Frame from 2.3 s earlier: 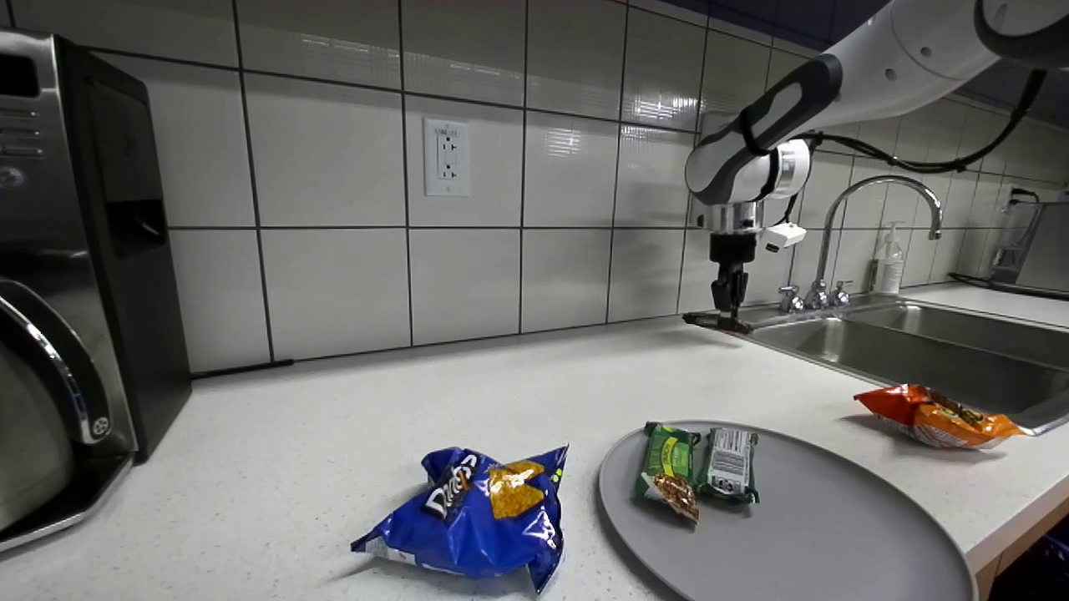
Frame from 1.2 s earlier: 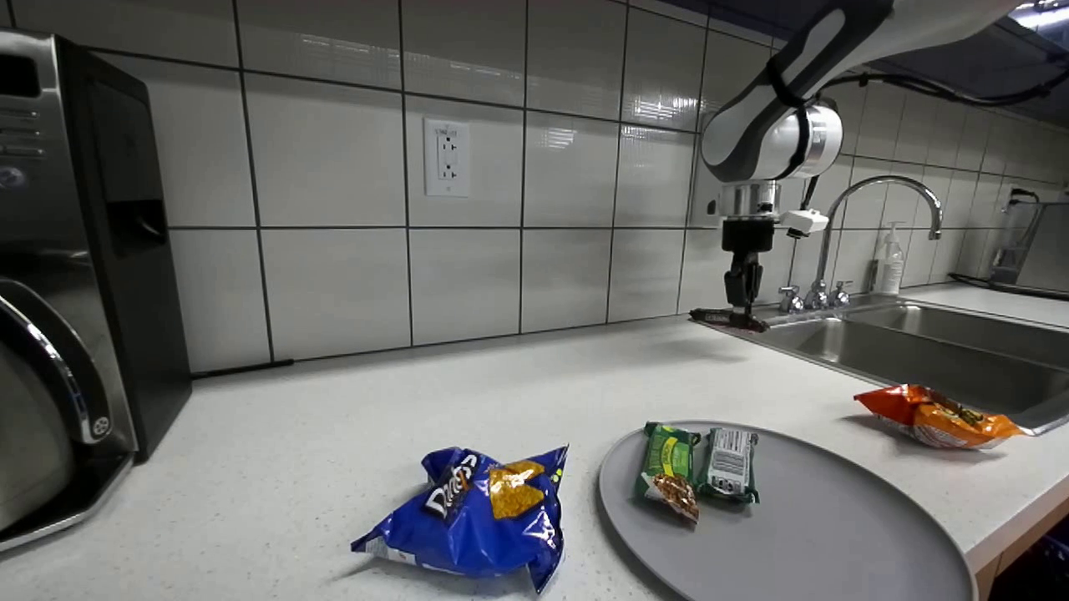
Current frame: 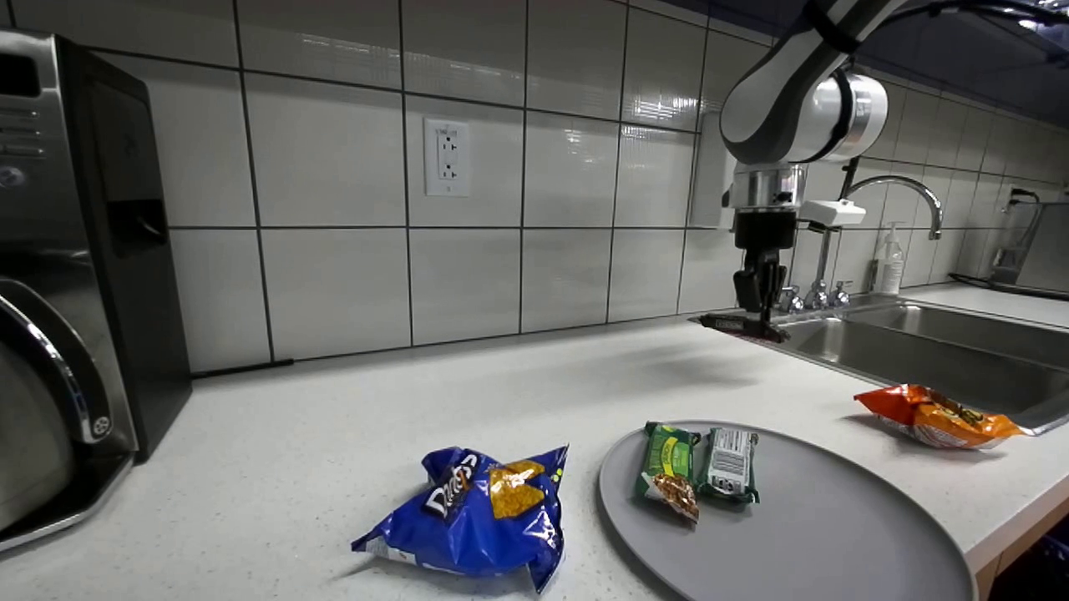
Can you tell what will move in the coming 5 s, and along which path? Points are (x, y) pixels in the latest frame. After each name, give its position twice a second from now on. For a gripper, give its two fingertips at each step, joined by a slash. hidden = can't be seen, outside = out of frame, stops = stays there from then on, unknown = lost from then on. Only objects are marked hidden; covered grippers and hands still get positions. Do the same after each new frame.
dark brown wrapped snack bar: (743, 327) (765, 323) (786, 329) (794, 332) (786, 340) (779, 348) (772, 356) (767, 363) (770, 366) (773, 370) (791, 393)
gripper: (760, 334)/(756, 337) (784, 329)/(780, 332) (806, 337)/(802, 340) (814, 338)/(809, 341) (802, 348)/(794, 352) (795, 358)/(784, 362) (790, 369)/(777, 373) (781, 371)/(767, 375) (777, 380)/(763, 384) (786, 378)/(771, 382) (807, 395)/(790, 400)

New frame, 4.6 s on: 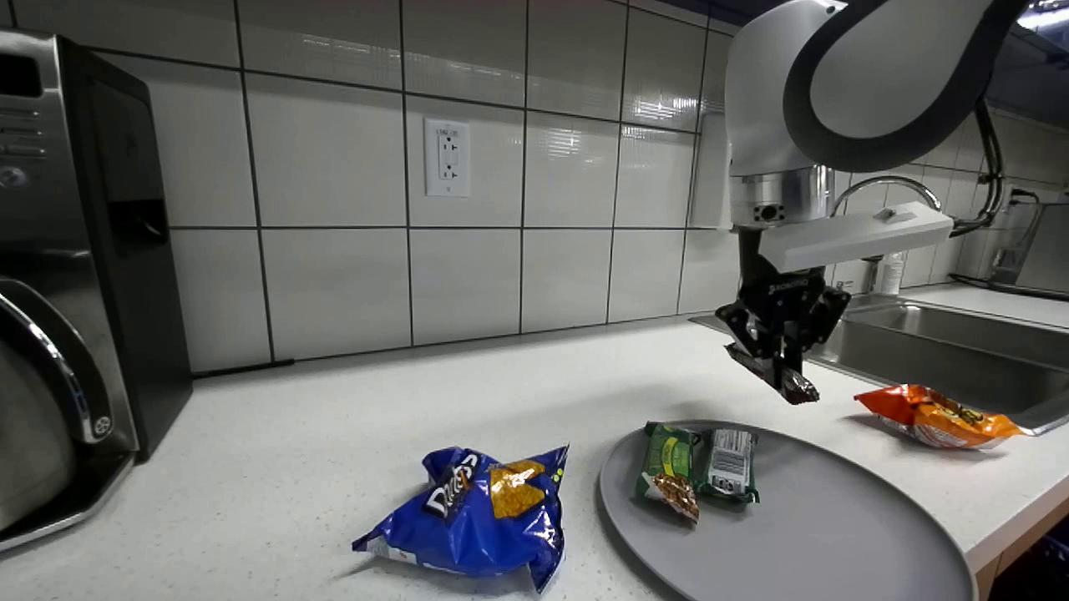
dark brown wrapped snack bar: (773, 371) (795, 399) (817, 427) (828, 458) (828, 469) (811, 478) (800, 484) stops
gripper: (790, 380)/(774, 384) (811, 399)/(794, 404) (825, 430)/(804, 434) (838, 463)/(814, 464) (840, 474)/(815, 474) (823, 484)/(797, 483) (832, 493)/(782, 490) (863, 480)/(752, 473) (856, 455)/(746, 451) (856, 425)/(750, 426) (873, 392)/(779, 403)

